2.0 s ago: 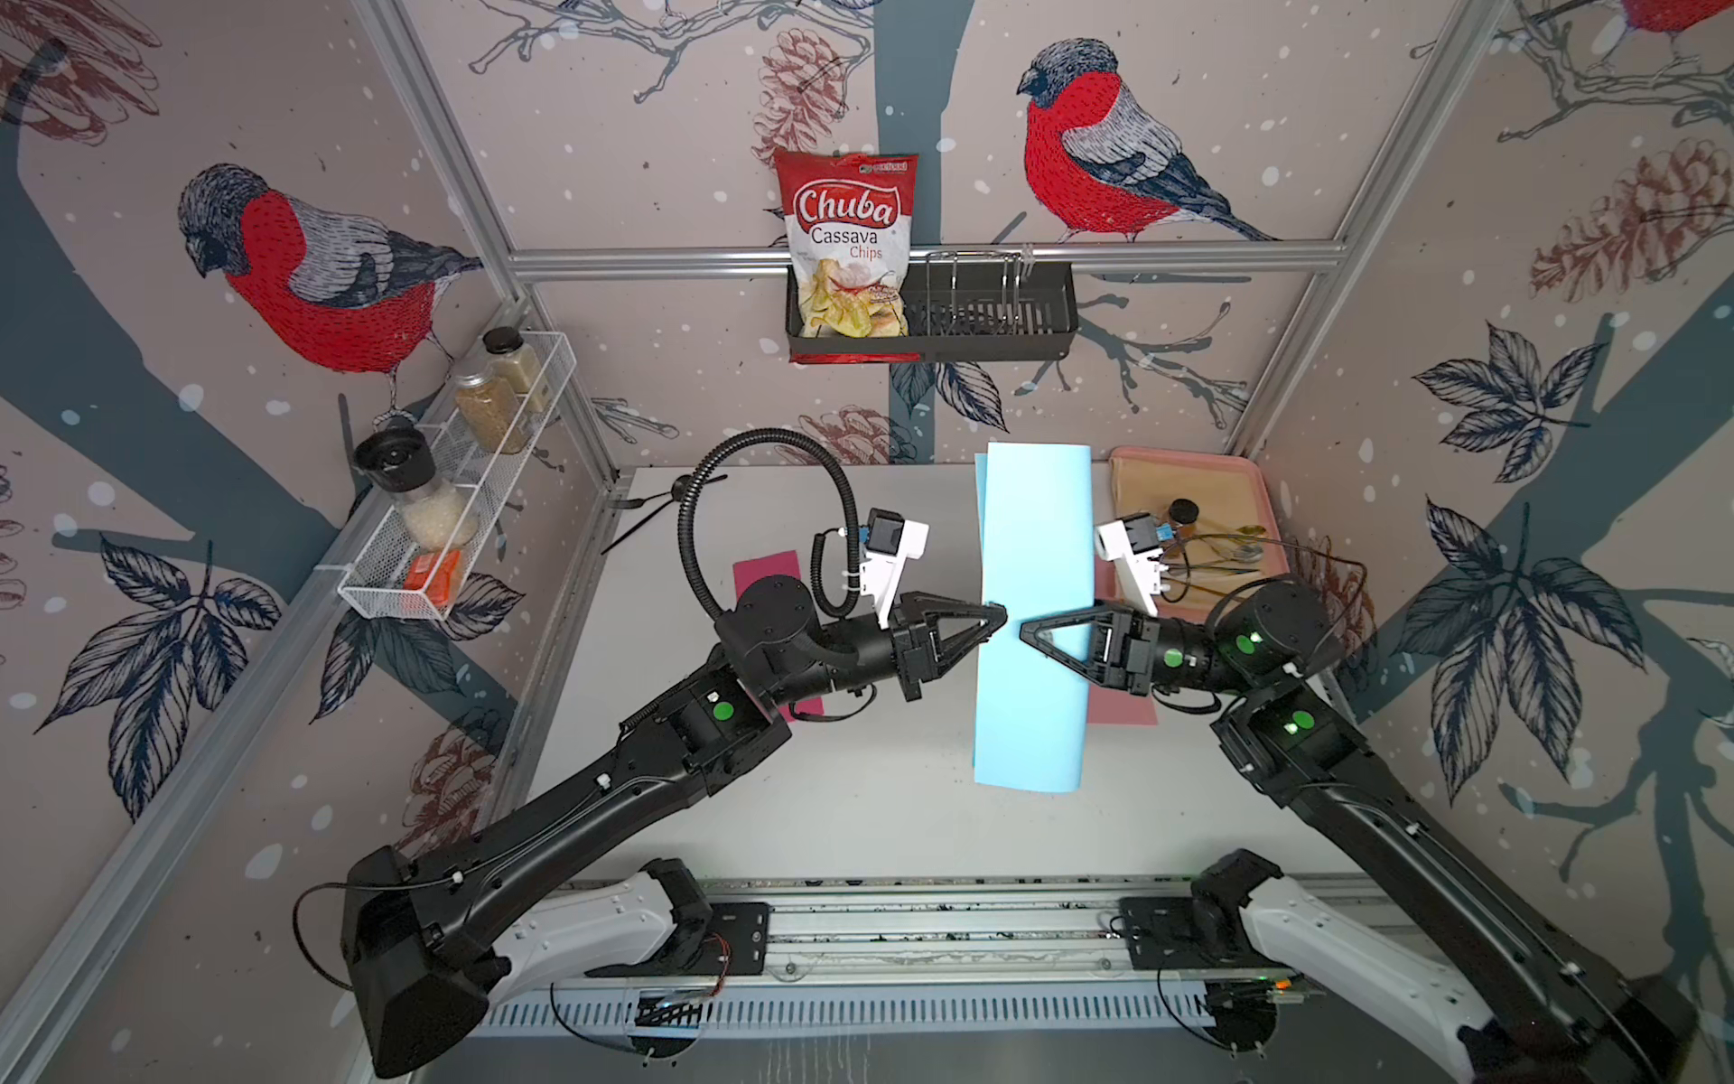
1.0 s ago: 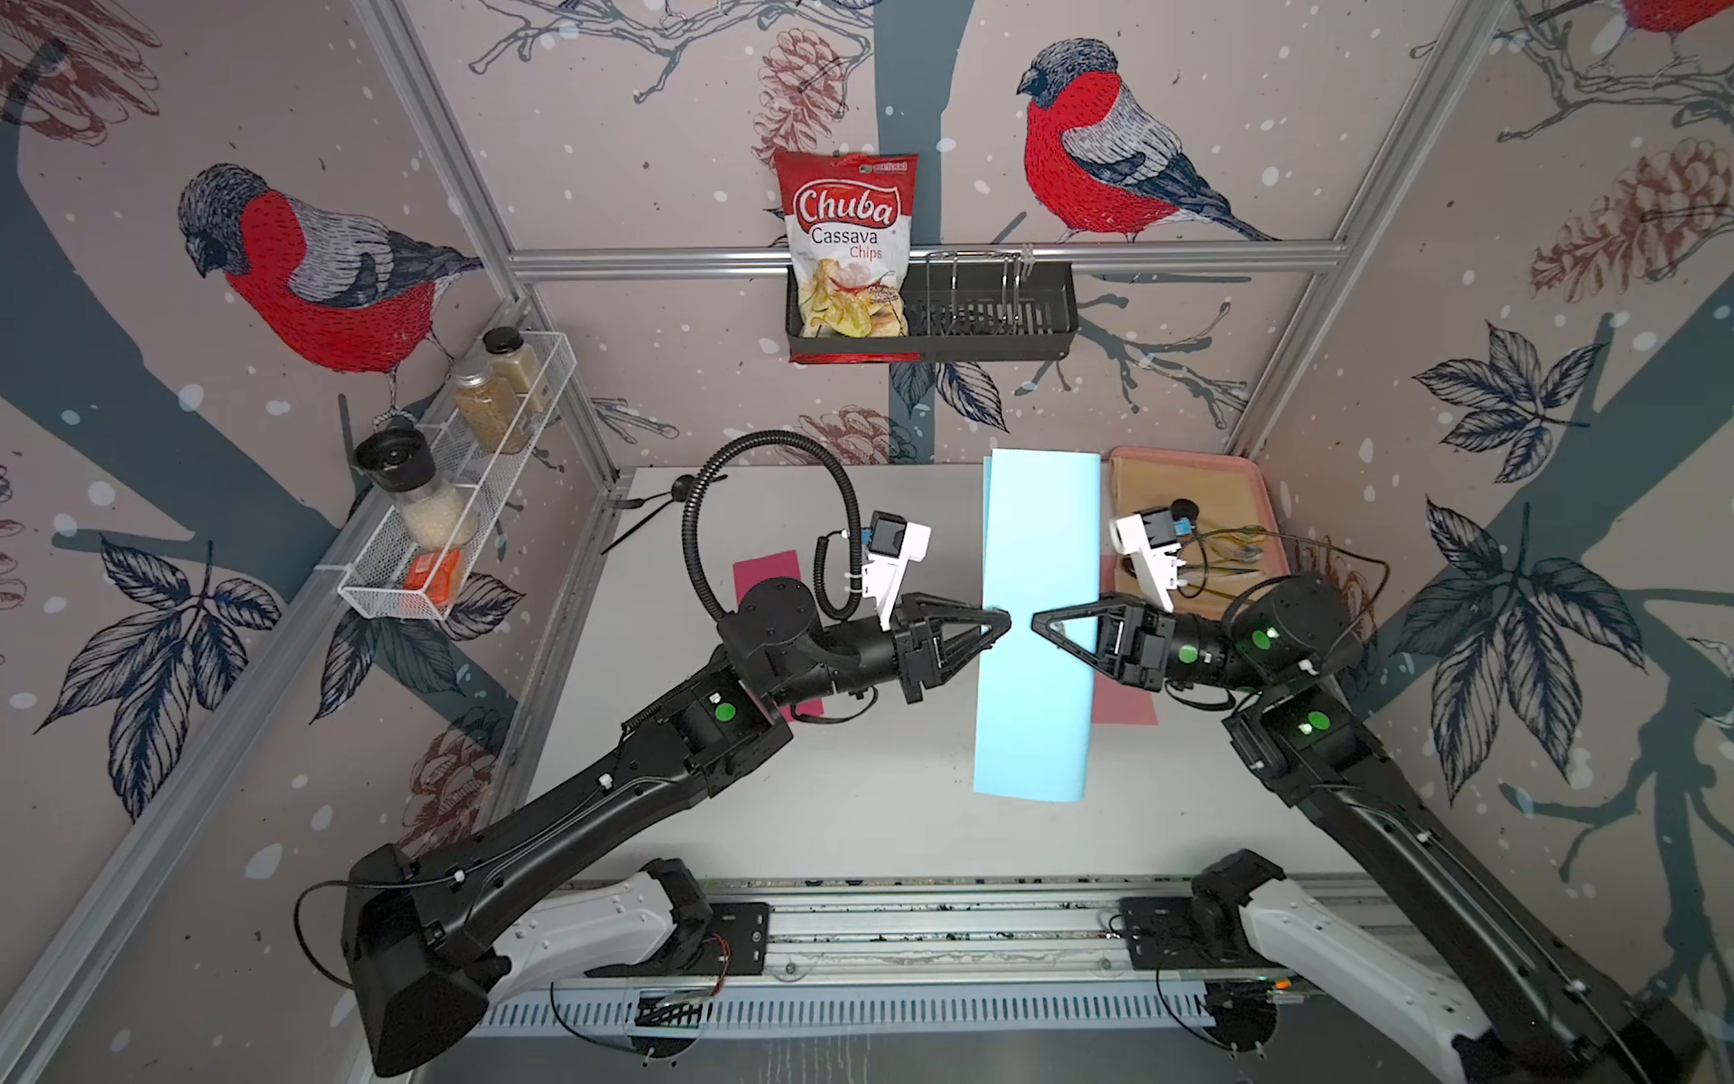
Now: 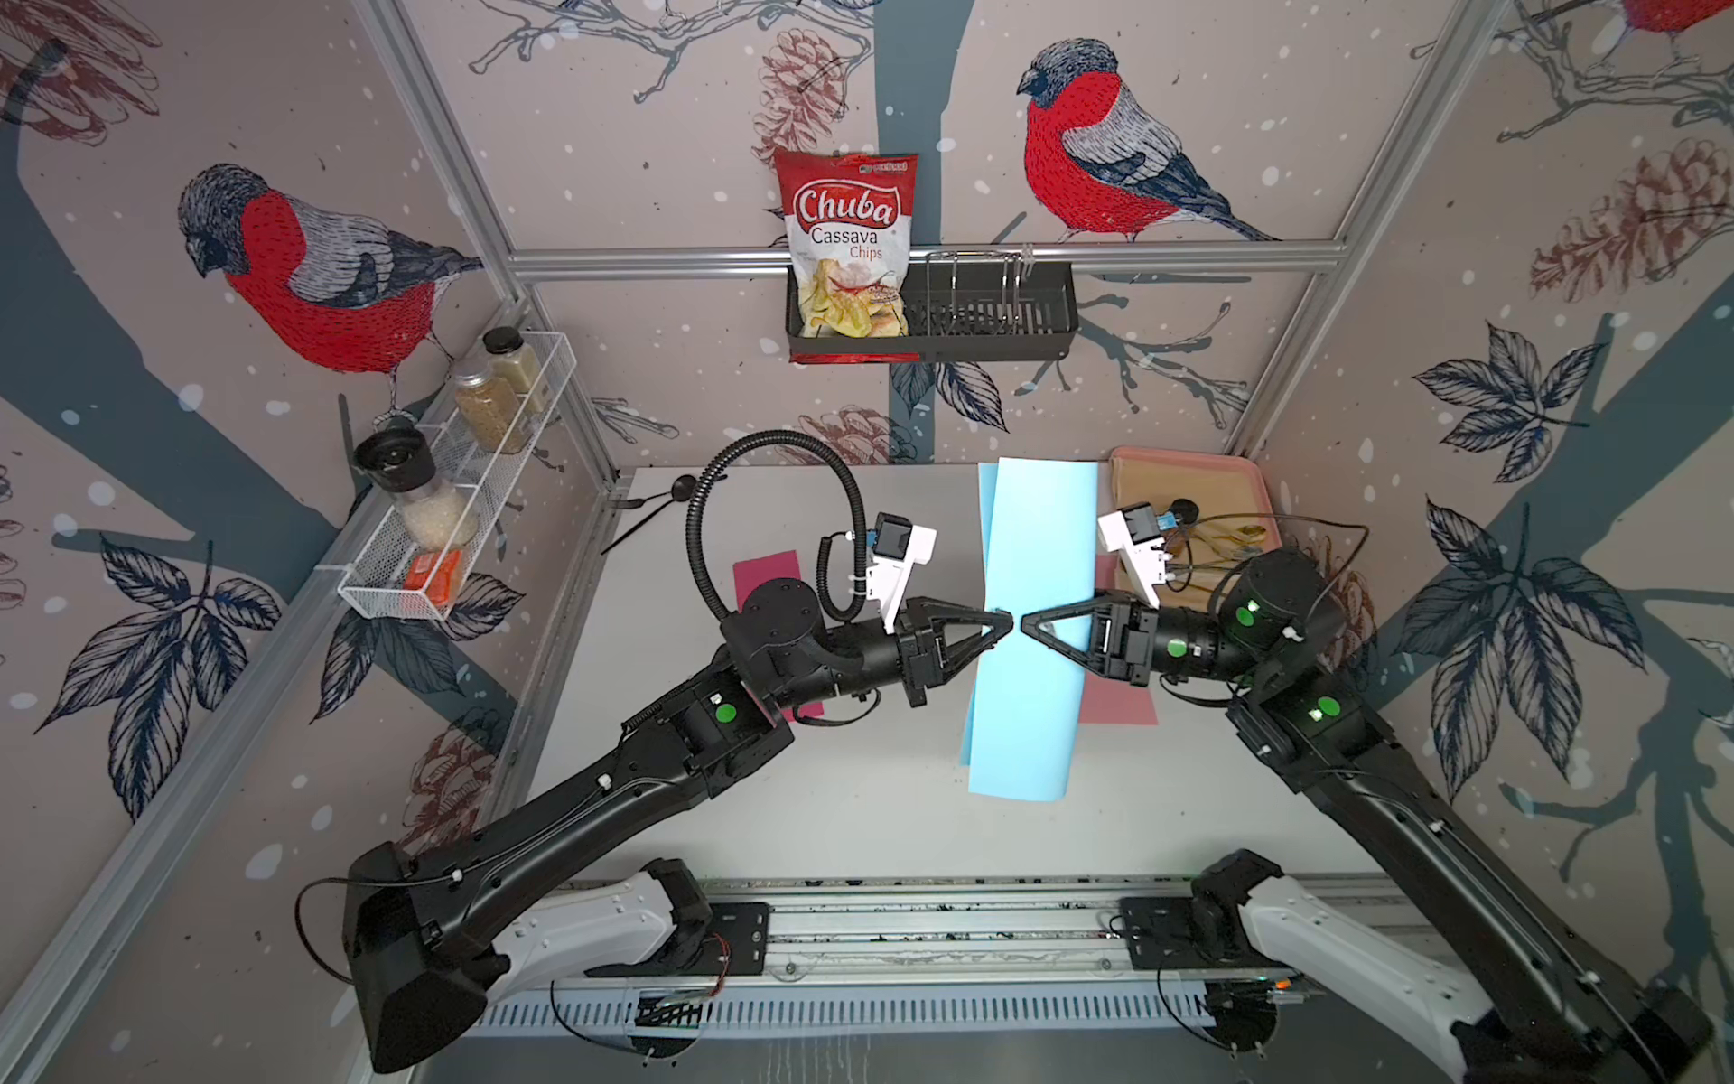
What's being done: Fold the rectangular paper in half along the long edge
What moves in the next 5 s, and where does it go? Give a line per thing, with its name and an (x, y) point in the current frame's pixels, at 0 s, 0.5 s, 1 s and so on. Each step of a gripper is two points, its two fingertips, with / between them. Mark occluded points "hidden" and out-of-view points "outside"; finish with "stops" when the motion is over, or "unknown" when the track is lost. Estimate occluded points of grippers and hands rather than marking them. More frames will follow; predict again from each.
robot's left gripper: (1008, 623)/(1008, 623) (1006, 616)/(1015, 626) (1012, 620)/(1016, 625) (1013, 622)/(1016, 625) (1012, 619)/(1018, 626) (1014, 622)/(1018, 626) (1017, 624)/(1017, 625) (1020, 626)/(1020, 626) (1029, 645)/(1030, 646) stops
robot's right gripper: (1023, 622)/(1021, 616) (1025, 627)/(1023, 623) (1028, 630)/(1024, 626) (1025, 624)/(1022, 620) (1024, 620)/(1022, 617) (1018, 621)/(1017, 618) (1018, 624)/(1018, 620) (1026, 625)/(1024, 619) (1058, 606)/(1050, 596) stops

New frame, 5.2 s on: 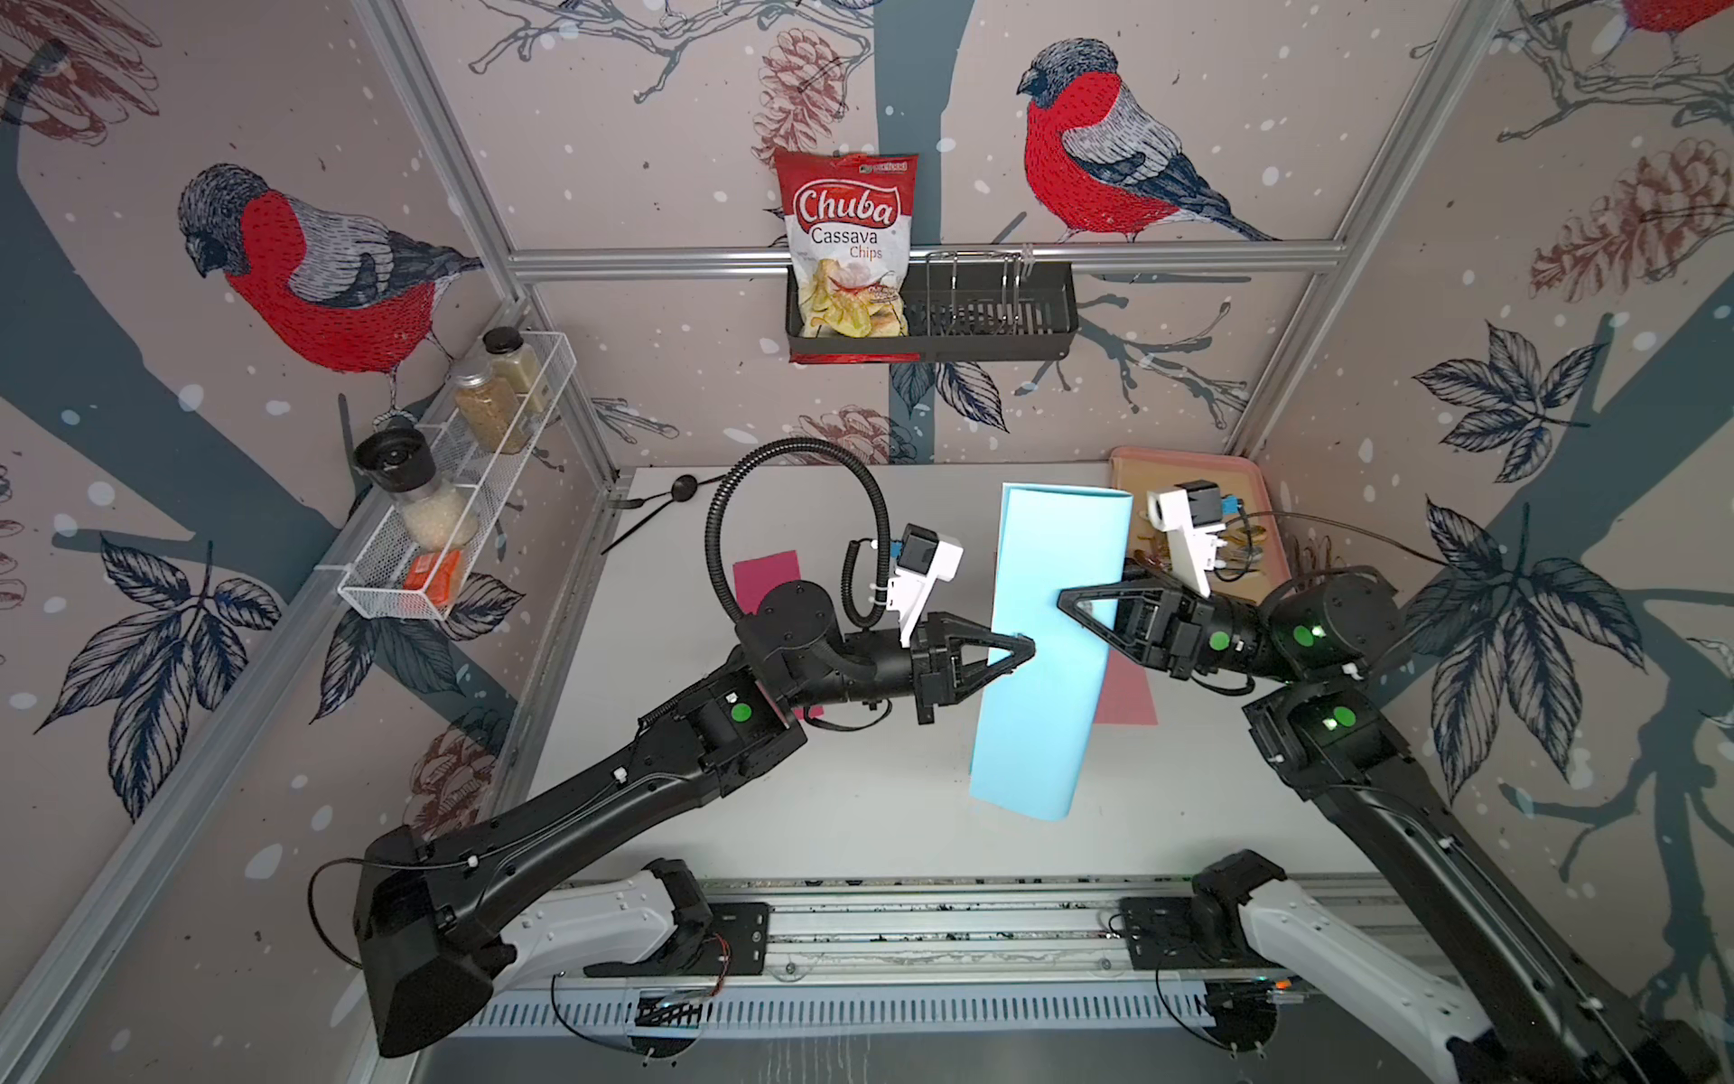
light blue paper: (1051, 650) (1049, 657) (1047, 659) (1043, 655) (1034, 629) (1028, 611) (1026, 609) (1024, 607) (1024, 614) (1030, 624) (1040, 635)
robot's left gripper: (1030, 649)/(1030, 649) (1026, 642)/(1031, 652) (1026, 641)/(1030, 649) (1028, 645)/(1028, 645) (1016, 619)/(1016, 619) (1009, 600)/(1009, 601) (1008, 599)/(1009, 600) (1004, 596)/(1008, 601) (1007, 601)/(1007, 601) (1022, 628)/(1023, 628) (1028, 634)/(1028, 635)
robot's right gripper: (1061, 596)/(1054, 587) (1063, 591)/(1060, 587) (1061, 592)/(1058, 588) (1058, 597)/(1054, 586) (1063, 642)/(1059, 621) (1049, 677)/(1046, 653) (1042, 670)/(1041, 661) (1040, 670)/(1040, 661) (1039, 668)/(1039, 660) (1052, 651)/(1051, 623) (1055, 635)/(1055, 626)

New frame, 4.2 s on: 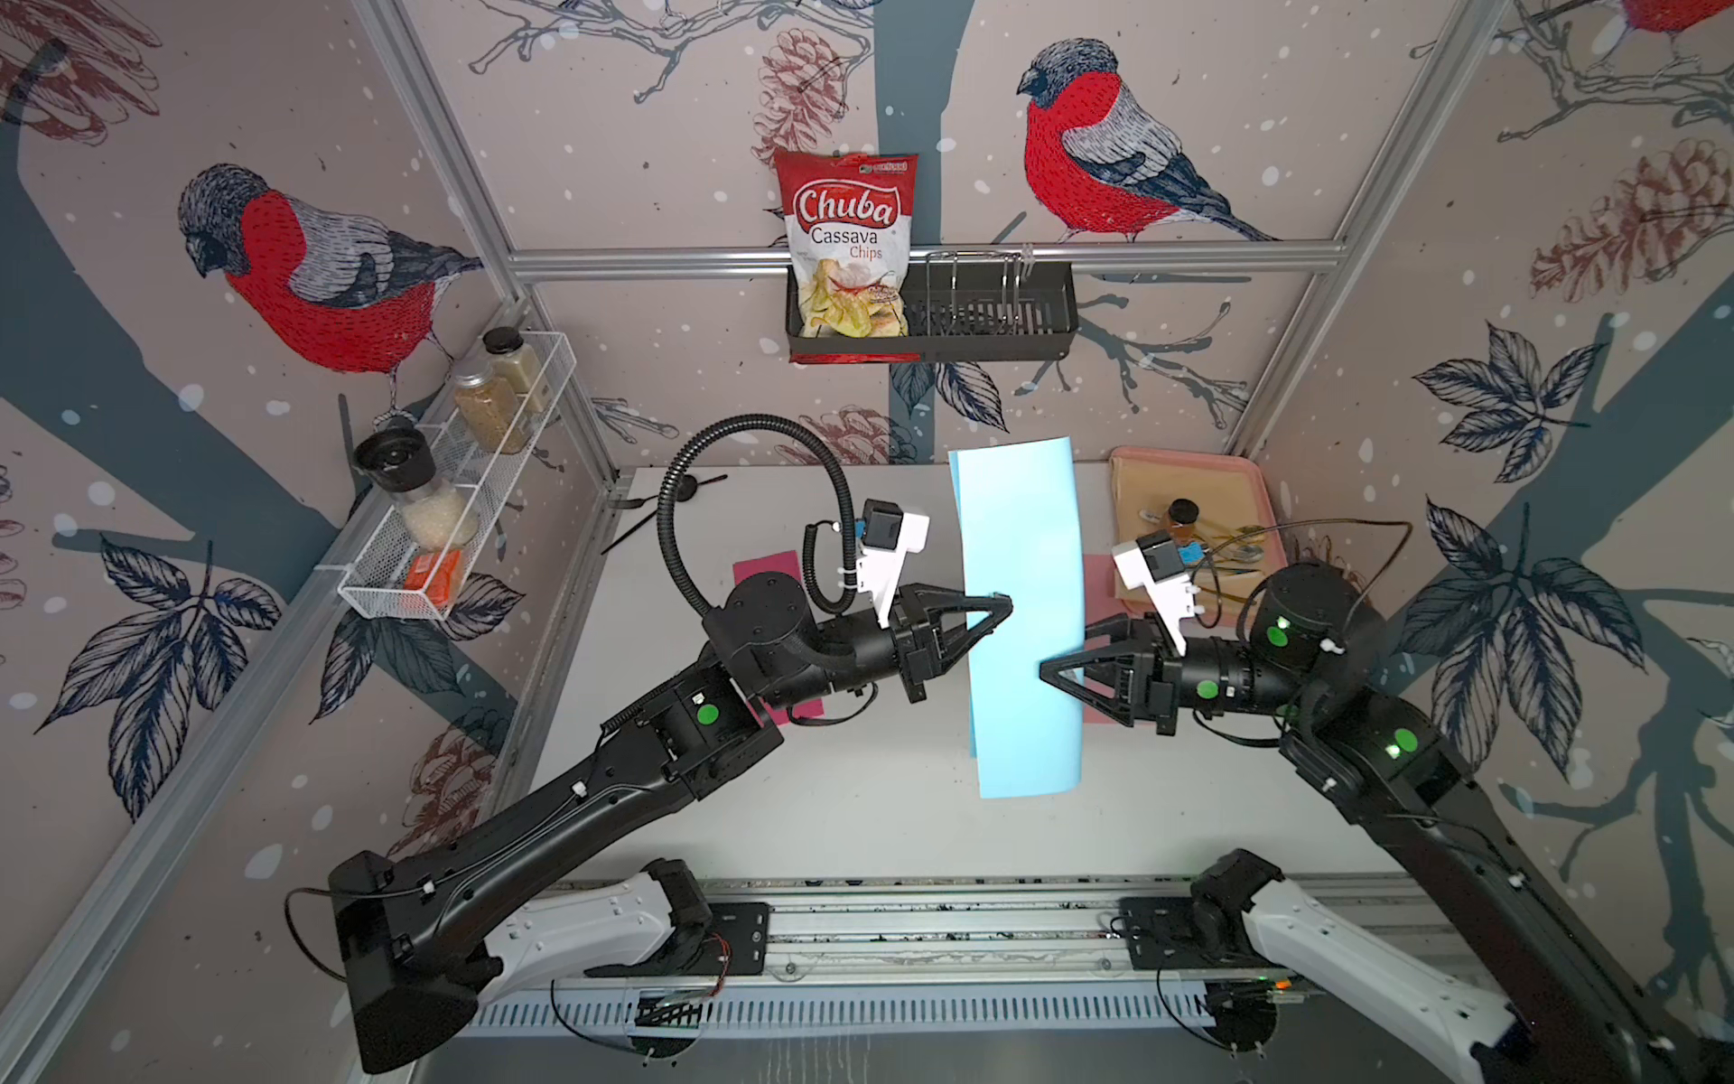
light blue paper: (1024, 618) (1034, 629) (1044, 640) stops
robot's left gripper: (1008, 607)/(1008, 607) (1027, 634)/(1027, 635) stops
robot's right gripper: (1042, 670)/(1042, 650) (1053, 642)/(1052, 621) (1058, 632)/(1058, 627) (1059, 645)/(1059, 644) (1055, 651)/(1055, 651) (1048, 644)/(1044, 629) (1038, 636)/(1034, 626) (1057, 630)/(1055, 622) (1073, 622)/(1073, 622) (1083, 640)/(1081, 631) (1085, 636)/(1084, 635)

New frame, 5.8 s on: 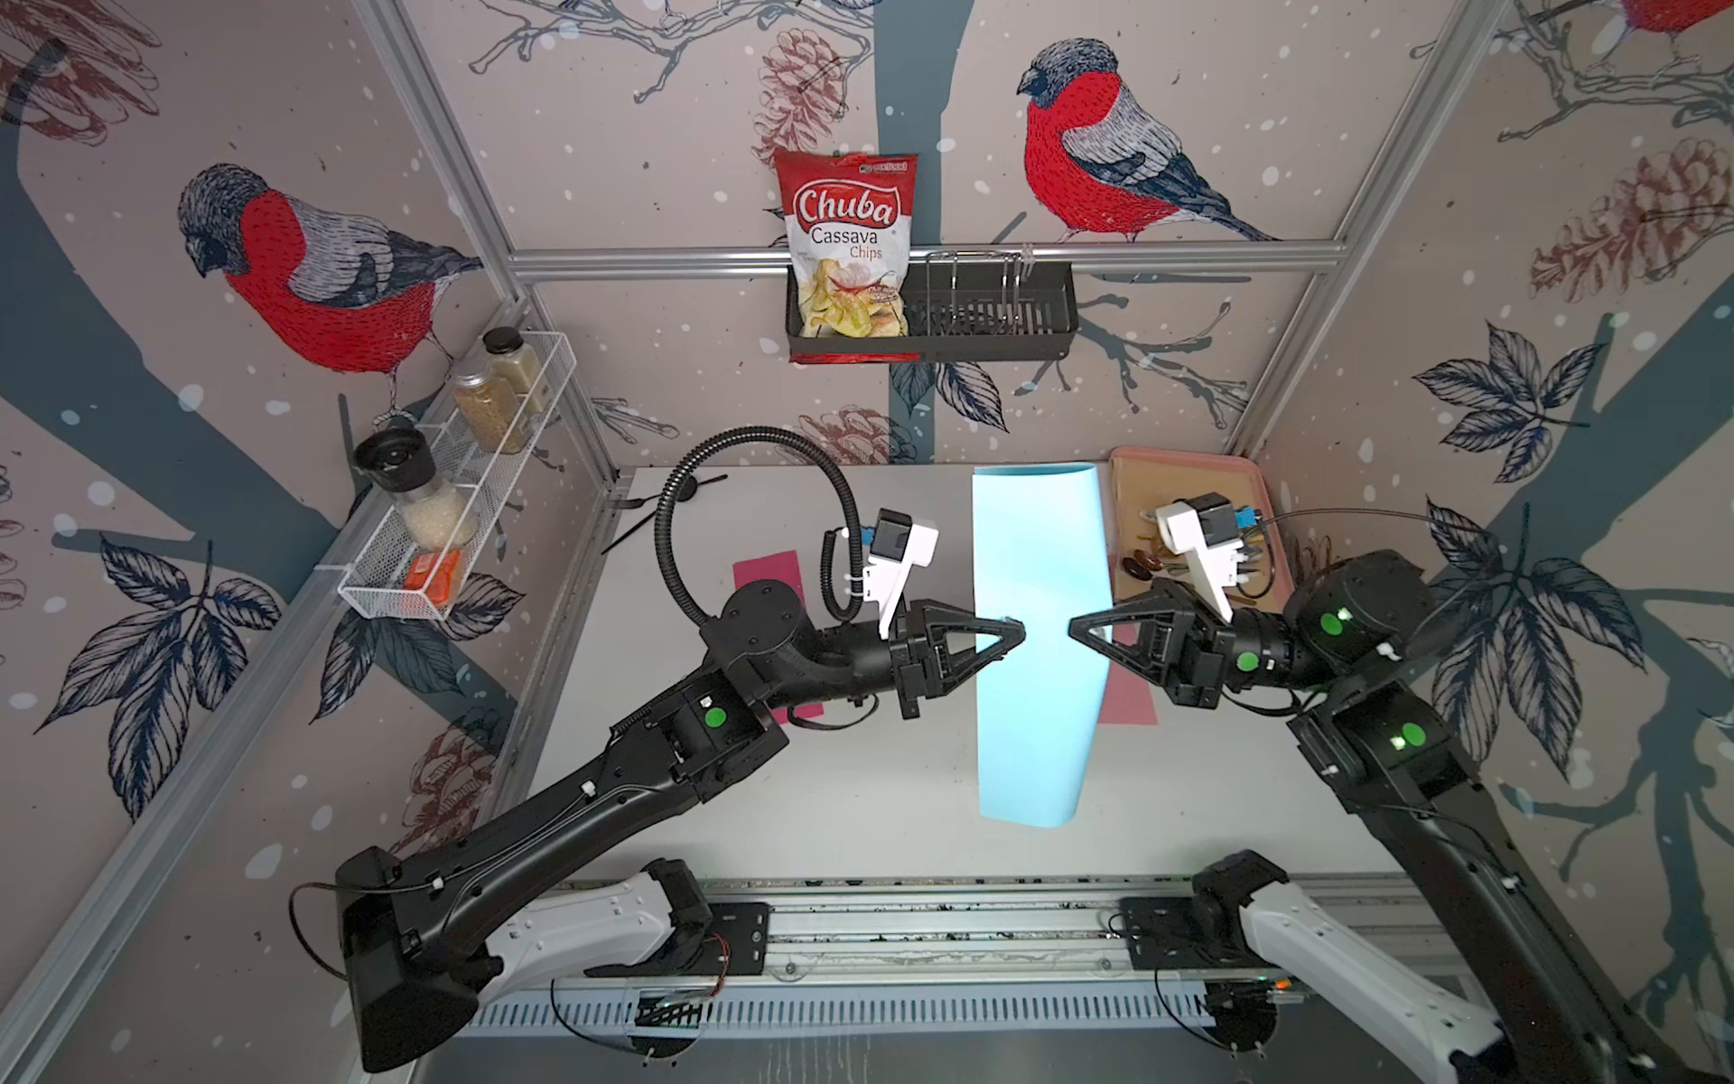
robot's left gripper: (1020, 633)/(1021, 634) (1023, 630)/(1028, 641) (1028, 638)/(1028, 640) (1028, 641)/(1028, 641) (1030, 646)/(1030, 646) (1030, 648)/(1030, 649) (1031, 651)/(1031, 652) (1036, 658)/(1036, 658) stops
robot's right gripper: (1071, 626)/(1071, 626) (1059, 631)/(1059, 631) (1046, 630)/(1046, 630) (1064, 619)/(1063, 618) (1075, 594)/(1075, 593) (1076, 578)/(1076, 578) (1081, 564)/(1080, 559) (1082, 544)/(1082, 544) (1088, 532)/(1088, 530) (1095, 515)/(1094, 513) (1094, 510)/(1094, 510)

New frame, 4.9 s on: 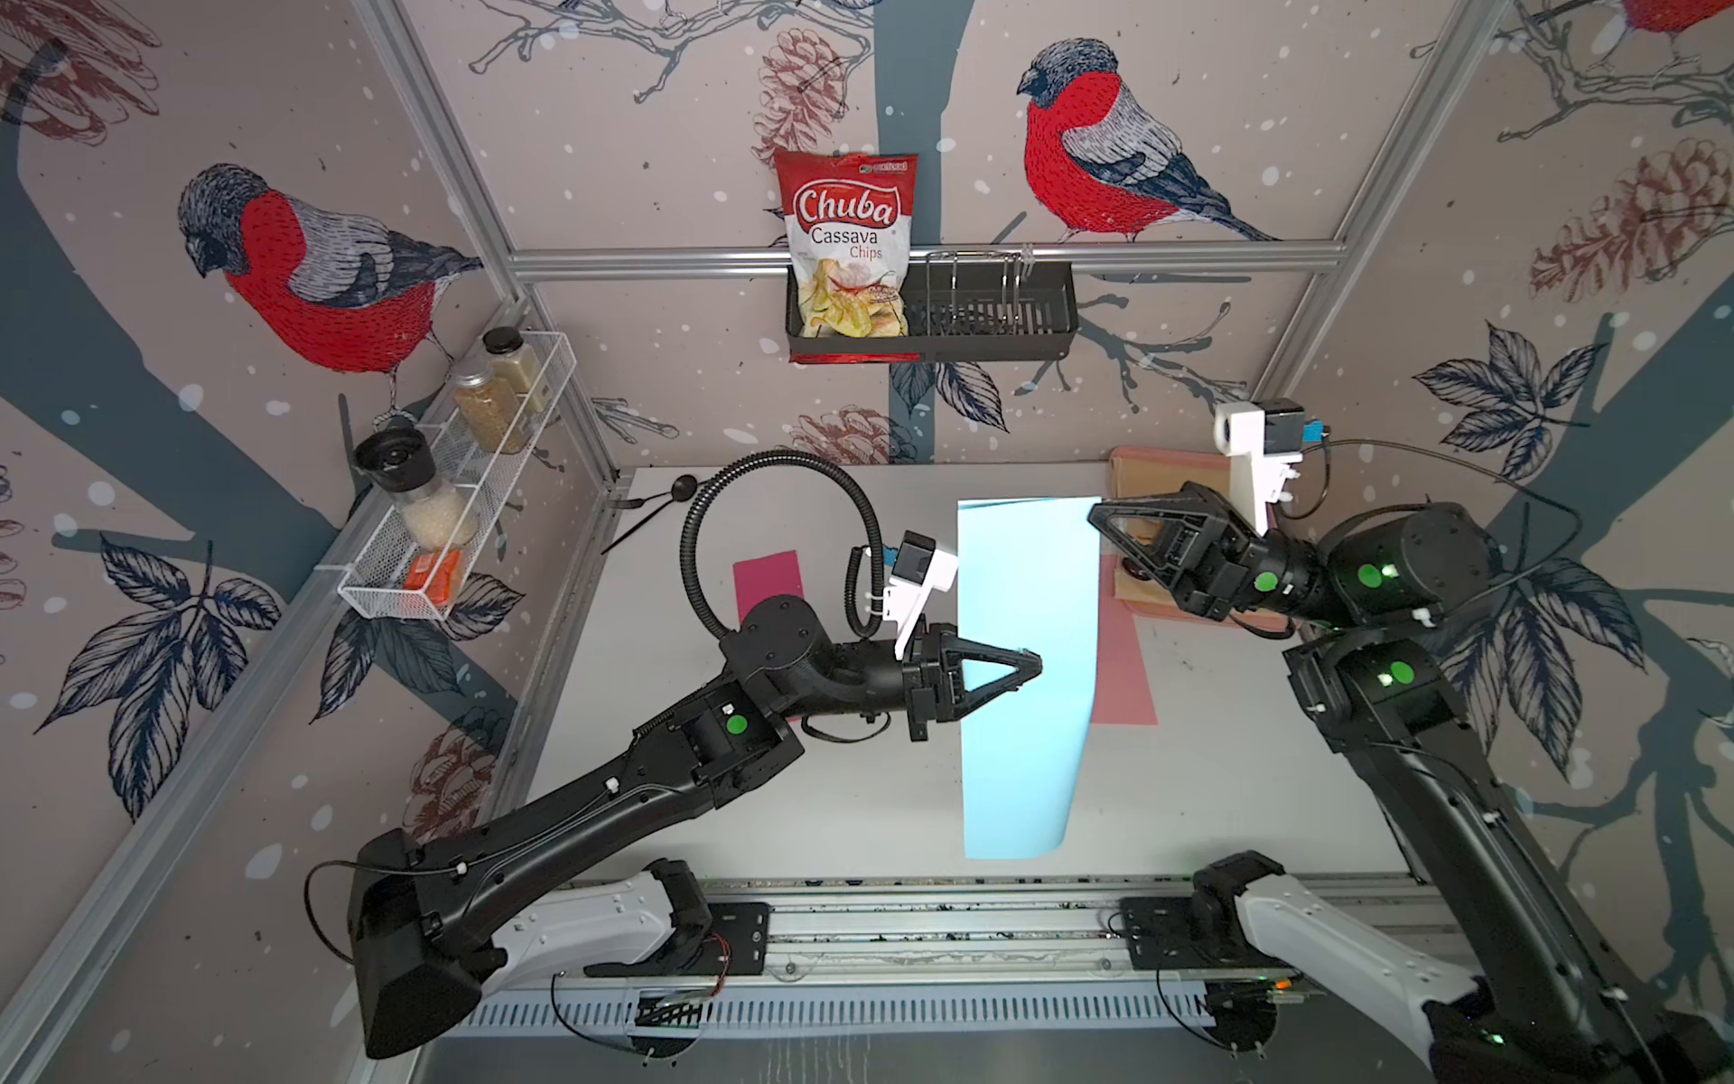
light blue paper: (1027, 675) (1034, 656) (1040, 636) (1044, 626) (1046, 620) (1043, 615) (1043, 618) (1043, 612) (1045, 609) (1046, 600) (1044, 591)
robot's left gripper: (1037, 667)/(1037, 667) (1039, 658)/(1039, 659) (1053, 626)/(1054, 626) (1052, 615)/(1052, 615) (1055, 607)/(1055, 607) (1055, 602)/(1055, 602) (1052, 603)/(1053, 603) (1052, 597)/(1053, 598) (1055, 589)/(1055, 589) stops
robot's right gripper: (1094, 510)/(1094, 510) (1121, 547)/(1106, 512) (1118, 615)/(1107, 584) (1105, 614)/(1104, 611) (1105, 631)/(1105, 631) (1100, 645)/(1100, 643) (1101, 654)/(1101, 653) (1101, 672)/(1100, 666) (1104, 681)/(1104, 680) (1106, 693)/(1106, 693) (1106, 705)/(1106, 705)

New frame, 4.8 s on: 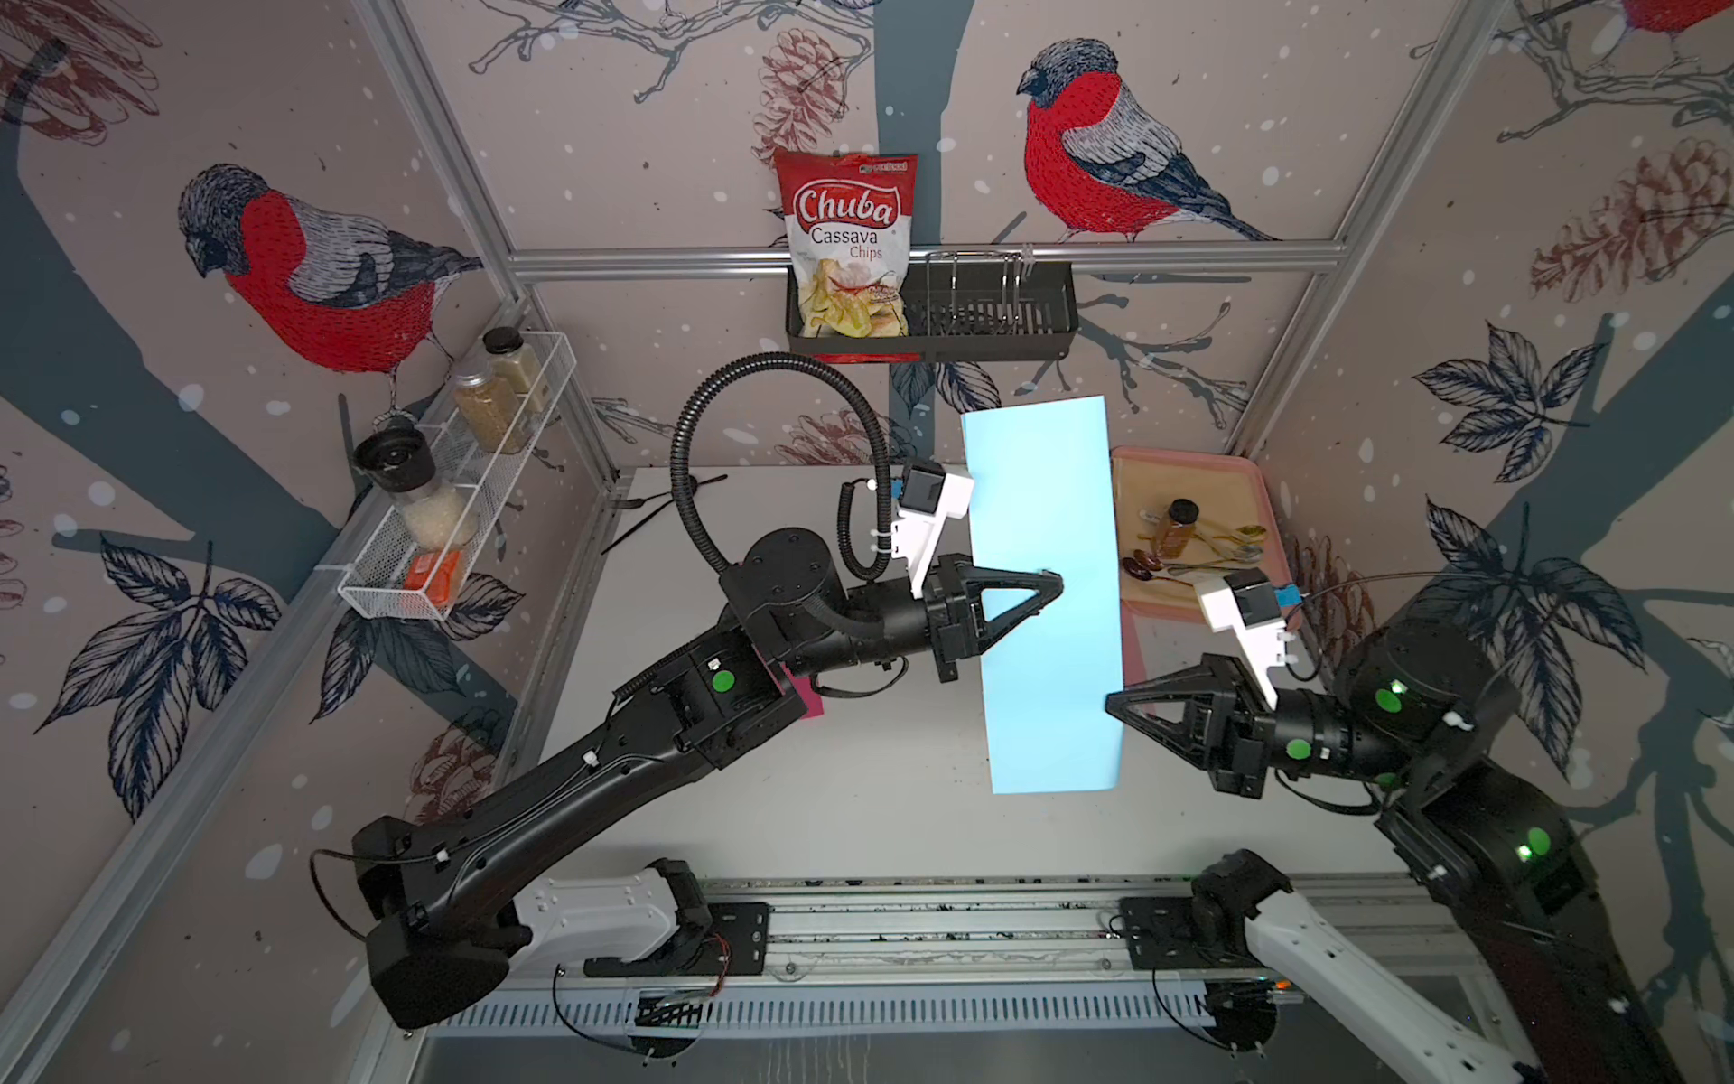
light blue paper: (1046, 593) (1041, 587) (1038, 585) (1035, 578) (1033, 571) (1021, 556) (948, 616) (907, 649) (929, 652) (941, 647) (944, 642)
robot's left gripper: (1055, 582)/(1056, 583) (1051, 575)/(1052, 575) (1050, 574)/(1051, 574) (1045, 568)/(1046, 568) (1046, 567)/(1046, 567) (1039, 562)/(1039, 563) (960, 595)/(960, 596) (907, 631)/(907, 631) (890, 623)/(914, 620) (887, 634)/(896, 634) (942, 666)/(942, 666)
robot's right gripper: (1106, 700)/(1106, 700) (1106, 714)/(1106, 714) (1108, 724)/(1108, 724) (1115, 743)/(1115, 742) (1114, 750)/(1114, 749) (1127, 746)/(1128, 728) (1079, 657)/(1097, 648) (1011, 680)/(1027, 680) (962, 663)/(979, 664) (960, 648)/(977, 649) (1024, 619)/(1043, 622)

